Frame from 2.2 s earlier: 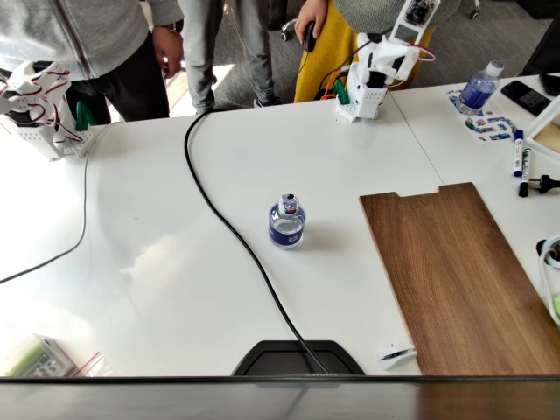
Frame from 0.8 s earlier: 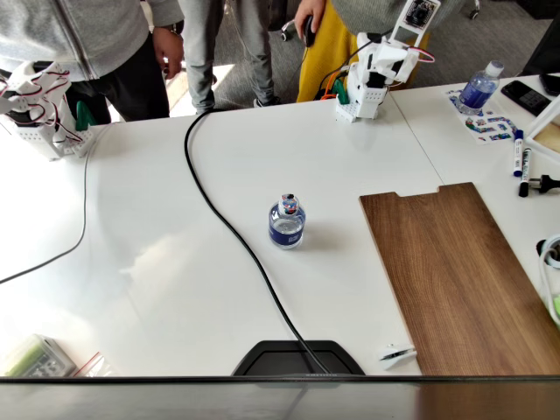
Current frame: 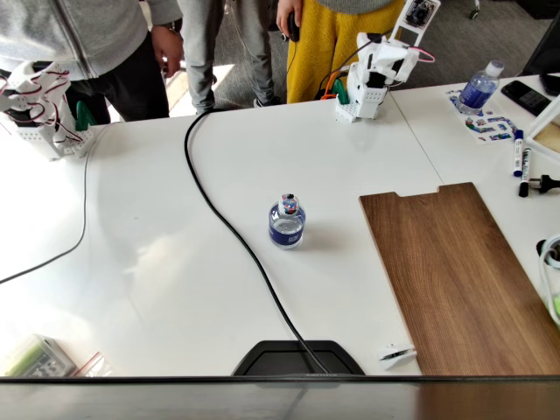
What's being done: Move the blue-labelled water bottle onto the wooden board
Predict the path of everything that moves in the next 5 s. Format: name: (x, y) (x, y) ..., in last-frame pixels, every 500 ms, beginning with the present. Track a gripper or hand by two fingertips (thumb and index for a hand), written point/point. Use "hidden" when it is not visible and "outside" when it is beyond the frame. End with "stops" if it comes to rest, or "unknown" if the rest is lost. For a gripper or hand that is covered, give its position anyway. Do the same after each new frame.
white robot gripper: (390, 74)/(396, 76) (406, 58)/(413, 60) (414, 34)/(423, 36) (377, 22)/(400, 30) (311, 44)/(346, 66) (289, 108)/(323, 132) (280, 159)/(313, 183) (273, 184)/(305, 208) (264, 188)/(294, 213) (276, 197)/(306, 221) (275, 203)/(305, 224)
human hand on the left: (164, 69)/(169, 77) (163, 67)/(168, 75) (160, 66)/(167, 75) (158, 63)/(167, 72) (153, 61)/(161, 71) (144, 59)/(152, 69) (137, 60)/(146, 70) stops
human hand on the right: (297, 25)/(287, 36) (299, 24)/(288, 34) (306, 26)/(295, 35) (310, 26)/(298, 35) (308, 26)/(297, 35) (306, 25)/(295, 34) (305, 26)/(293, 35) stops

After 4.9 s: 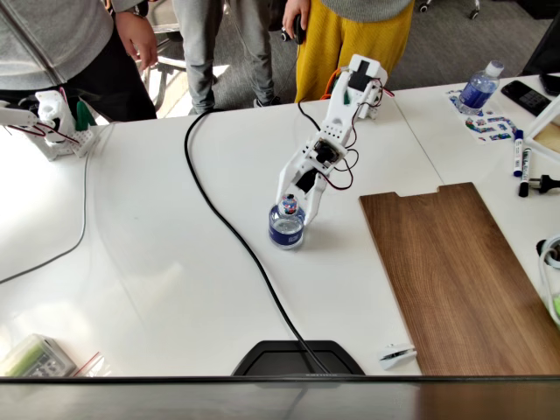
blue-labelled water bottle: (287, 224) (287, 224) (285, 225) (280, 225) (274, 224) (281, 220) (302, 200) (346, 185) (402, 169) (452, 169) (470, 208)
white robot gripper: (276, 204)/(305, 225) (273, 201)/(304, 219) (266, 205)/(296, 223) (264, 207)/(290, 224) (264, 208)/(284, 221) (270, 201)/(292, 212) (287, 171)/(314, 181) (332, 152)/(366, 159) (398, 131)/(435, 135) (464, 128)/(496, 131) (492, 182)/(516, 184)

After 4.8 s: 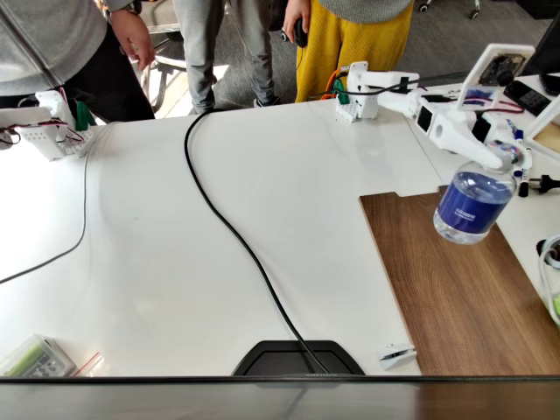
blue-labelled water bottle: (476, 197) (460, 225) (444, 254) (426, 264) (444, 263) (456, 262) (449, 263) stops
white robot gripper: (500, 165)/(524, 168) (481, 207)/(505, 207) (462, 249)/(486, 246) (441, 261)/(463, 261) (462, 260)/(483, 258) (478, 258)/(497, 255) (470, 259)/(493, 255) (471, 256)/(506, 248) (479, 234)/(522, 221) (479, 172)/(536, 160) (479, 111)/(550, 100)
human hand on the right: (305, 31)/(292, 41) (301, 29)/(288, 38) (297, 26)/(284, 36) (296, 27)/(281, 38) (297, 28)/(281, 38) (299, 30)/(283, 39) (301, 30)/(285, 40) stops

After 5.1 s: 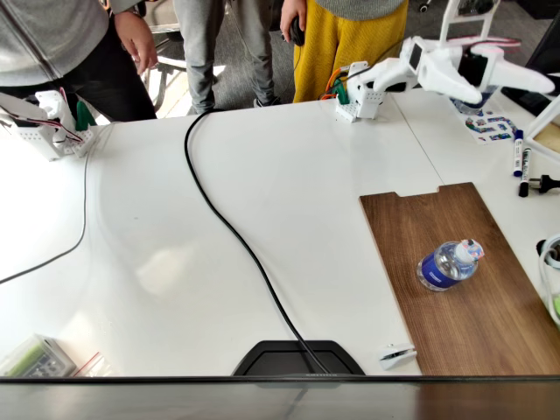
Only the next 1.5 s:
human hand on the left: (136, 60)/(141, 73) (97, 58)/(92, 68) (58, 56)/(43, 62) (26, 54)/(4, 58)

